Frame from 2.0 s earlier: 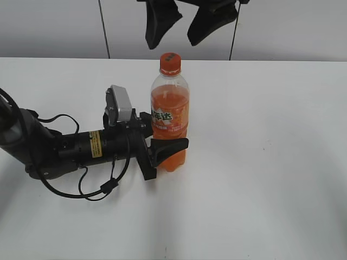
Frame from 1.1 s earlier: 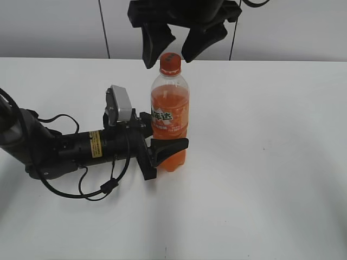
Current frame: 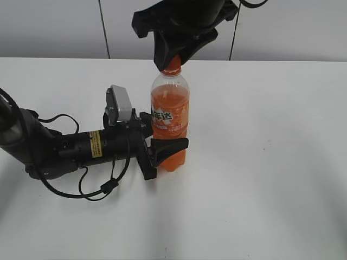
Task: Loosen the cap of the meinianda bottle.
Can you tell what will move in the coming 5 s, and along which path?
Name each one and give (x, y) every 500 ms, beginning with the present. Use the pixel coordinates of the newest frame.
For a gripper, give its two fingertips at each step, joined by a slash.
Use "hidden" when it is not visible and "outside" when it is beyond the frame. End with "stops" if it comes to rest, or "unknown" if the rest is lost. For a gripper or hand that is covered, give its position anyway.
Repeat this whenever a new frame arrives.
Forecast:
robot's right gripper: (163, 64)/(178, 60) (167, 67)/(174, 57) (172, 70)/(167, 56) (175, 69)/(164, 56) (178, 68)/(164, 56) (175, 71)/(162, 54) (173, 68)/(165, 43) (159, 42)/(182, 31) (152, 43)/(187, 40) (152, 60)/(185, 55) (154, 63)/(187, 57)

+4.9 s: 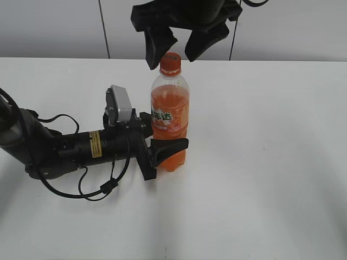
orange bottle cap: (170, 62) (171, 62) (171, 62) (170, 61) (170, 58) (173, 49) (179, 15) (220, 14) (274, 59) (268, 106) (263, 135)
robot's right gripper: (154, 63)/(187, 57) (160, 65)/(181, 61) (162, 66)/(177, 61) (165, 69)/(171, 58) (170, 69)/(166, 55) (173, 64)/(166, 49) (170, 30)/(171, 14) (209, 2)/outside (263, 70)/(276, 67) (261, 126)/(272, 123) (255, 137)/(266, 134)

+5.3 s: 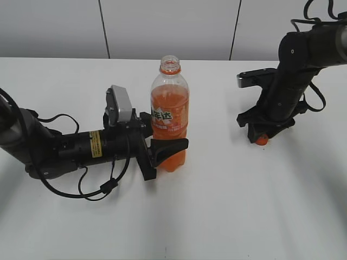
robot's left gripper: (180, 130)/(186, 144) (179, 129)/(186, 143) (178, 127)/(185, 142) (175, 117)/(186, 135) (178, 90)/(190, 108) (177, 48)/(190, 65) outside (10, 3)/(44, 0) outside/(28, 83) (13, 108)/(43, 105) (3, 92)/(34, 91)
robot's right gripper: (253, 139)/(267, 135) (250, 144)/(273, 138) (251, 146)/(274, 140) (252, 146)/(275, 141) (252, 147)/(275, 141) (252, 147)/(275, 141) (255, 128)/(279, 123) (273, 113)/(302, 108) (300, 100)/(332, 94) (338, 97)/outside (343, 99)/outside

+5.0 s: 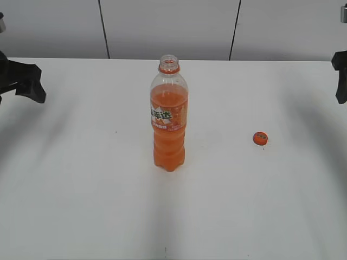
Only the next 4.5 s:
robot's left gripper: (6, 95)/(36, 93) outside/(8, 53) outside outside outside stops
robot's right gripper: (342, 100)/outside outside outside stops

